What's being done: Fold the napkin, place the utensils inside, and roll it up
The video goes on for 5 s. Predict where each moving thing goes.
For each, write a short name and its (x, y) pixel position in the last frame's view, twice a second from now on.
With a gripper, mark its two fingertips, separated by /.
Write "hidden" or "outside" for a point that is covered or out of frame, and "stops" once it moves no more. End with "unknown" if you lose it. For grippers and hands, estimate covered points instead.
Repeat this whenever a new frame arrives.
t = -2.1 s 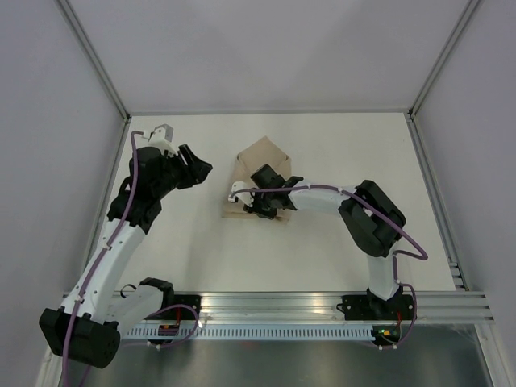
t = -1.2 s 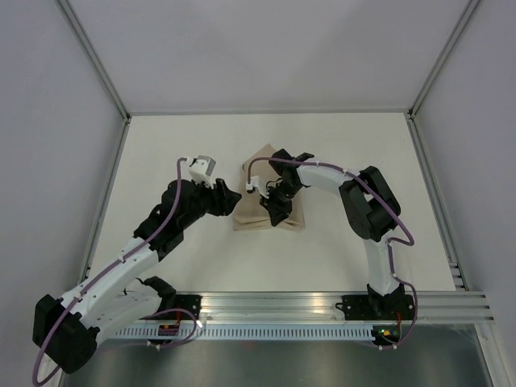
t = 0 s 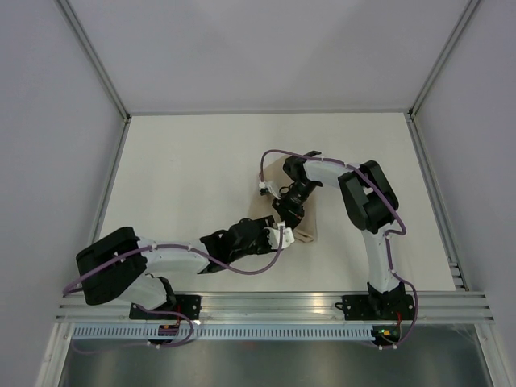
beige cloth napkin: (284, 203) (286, 205) (288, 206) (292, 208) (296, 208) (297, 206) (297, 204) (296, 203) (297, 203) (299, 202) (300, 200)
robot's left gripper: (271, 222)/(276, 236) (275, 227)/(277, 242) (280, 235)/(280, 237) (286, 238)/(286, 239) (290, 239)/(290, 240) (295, 237)/(295, 238) (295, 236)/(295, 236) (295, 236)/(295, 237) (295, 237)/(295, 237) (295, 236)/(295, 236) (296, 225)/(297, 225)
robot's right gripper: (285, 235)/(285, 234) (286, 238)/(287, 237) (287, 239)/(287, 237) (292, 241)/(293, 238) (297, 226)/(301, 219) (315, 202)/(322, 195) (326, 210)/(332, 200) (305, 239)/(307, 223) (300, 244)/(301, 230) (299, 236)/(299, 232) (302, 231)/(302, 228)

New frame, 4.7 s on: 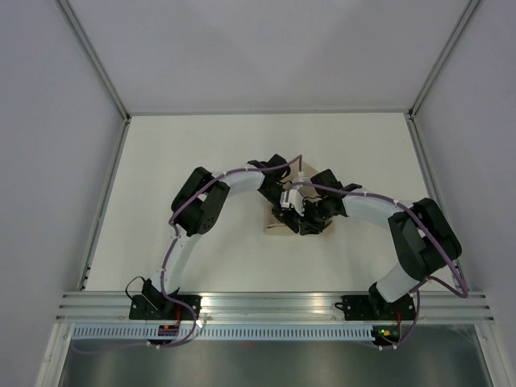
beige cloth napkin: (300, 202) (301, 200) (303, 202) (308, 209) (307, 209) (307, 210) (309, 210) (312, 210) (312, 212) (305, 217) (302, 219)
robot's left gripper: (296, 231)/(297, 231) (288, 210)/(290, 210) (282, 197)/(286, 201) (295, 215)/(299, 226) (300, 231)/(302, 246) (304, 233)/(305, 244) (308, 240)/(308, 240) (311, 240)/(311, 241) (312, 242)/(312, 242) (307, 247)/(307, 247) (306, 248)/(306, 248)
robot's right gripper: (301, 233)/(301, 229) (302, 230)/(302, 228) (305, 233)/(305, 232) (308, 240)/(308, 239) (309, 240)/(309, 239) (309, 240)/(309, 239) (310, 240)/(311, 240) (316, 232)/(317, 227) (333, 200)/(339, 191) (333, 228)/(339, 213) (315, 251)/(316, 233)

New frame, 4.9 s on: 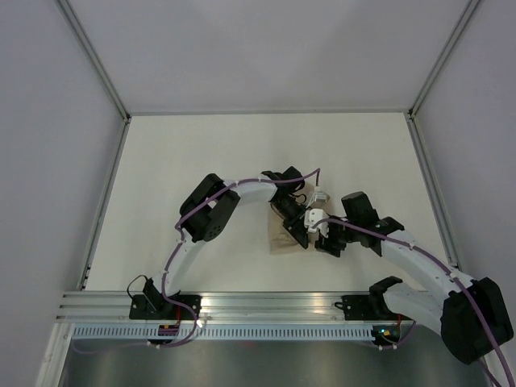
robot's left gripper: (306, 247)/(306, 248) (306, 247)/(306, 248) (303, 244)/(305, 245) (300, 226)/(302, 228) (276, 197)/(279, 199) (273, 206)/(281, 215) (292, 225)/(296, 243) (302, 233)/(302, 252) (306, 235)/(306, 245) (306, 235)/(306, 241) (307, 235)/(307, 241)
robot's right gripper: (316, 249)/(318, 232) (310, 254)/(310, 241) (309, 247)/(309, 243) (308, 245)/(308, 241) (309, 243)/(309, 240) (308, 242)/(308, 240) (308, 241)/(308, 240) (308, 241)/(308, 240) (308, 242)/(308, 241) (308, 243)/(309, 241) (315, 240)/(318, 231)

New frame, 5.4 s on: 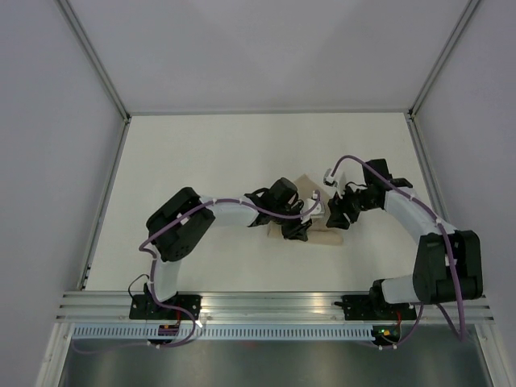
robot's left gripper: (306, 235)/(307, 240) (306, 238)/(306, 240) (305, 245)/(305, 247) (305, 245)/(305, 246) (303, 239)/(305, 242) (281, 200)/(286, 205) (272, 211)/(280, 221) (297, 233)/(299, 249) (303, 236)/(303, 244) (306, 240)/(307, 242) (309, 238)/(310, 240)
robot's right gripper: (326, 224)/(331, 213) (321, 246)/(325, 229) (310, 252)/(311, 236) (307, 251)/(307, 242) (307, 247)/(307, 244) (308, 245)/(308, 242) (308, 243)/(308, 241) (308, 243)/(308, 242) (307, 244)/(308, 242) (309, 246)/(310, 240) (320, 227)/(323, 218)

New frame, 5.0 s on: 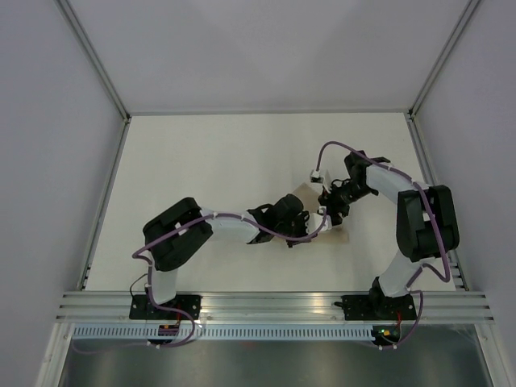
robot's left gripper: (309, 238)/(310, 240) (309, 235)/(309, 237) (308, 235)/(308, 236) (307, 236)/(307, 238) (300, 225)/(303, 229) (283, 190)/(289, 198) (266, 195)/(276, 205) (295, 224)/(300, 241) (304, 235)/(305, 239) (307, 237)/(307, 241) (308, 236)/(309, 239)
robot's right gripper: (320, 227)/(323, 218) (332, 224)/(338, 211) (315, 245)/(318, 227) (311, 238)/(312, 232) (308, 237)/(309, 231) (308, 236)/(309, 231) (308, 234)/(308, 230) (308, 239)/(308, 237) (308, 240)/(308, 238) (310, 242)/(311, 236) (325, 210)/(329, 202)

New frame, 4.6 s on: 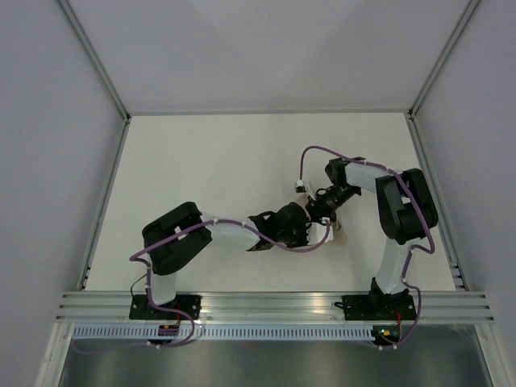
robot's left gripper: (308, 237)/(308, 241) (308, 235)/(309, 239) (309, 235)/(309, 237) (308, 238)/(309, 239) (307, 236)/(309, 240) (291, 204)/(294, 209) (269, 208)/(276, 216) (298, 224)/(302, 240) (306, 229)/(307, 239) (308, 235)/(308, 235) (308, 232)/(308, 232)
robot's right gripper: (311, 237)/(312, 230) (332, 208)/(336, 200) (324, 238)/(329, 221) (311, 243)/(313, 228) (312, 240)/(313, 234) (312, 240)/(312, 236) (311, 237)/(311, 233) (310, 237)/(310, 235) (309, 239)/(310, 237) (311, 241)/(313, 234) (333, 205)/(338, 195)

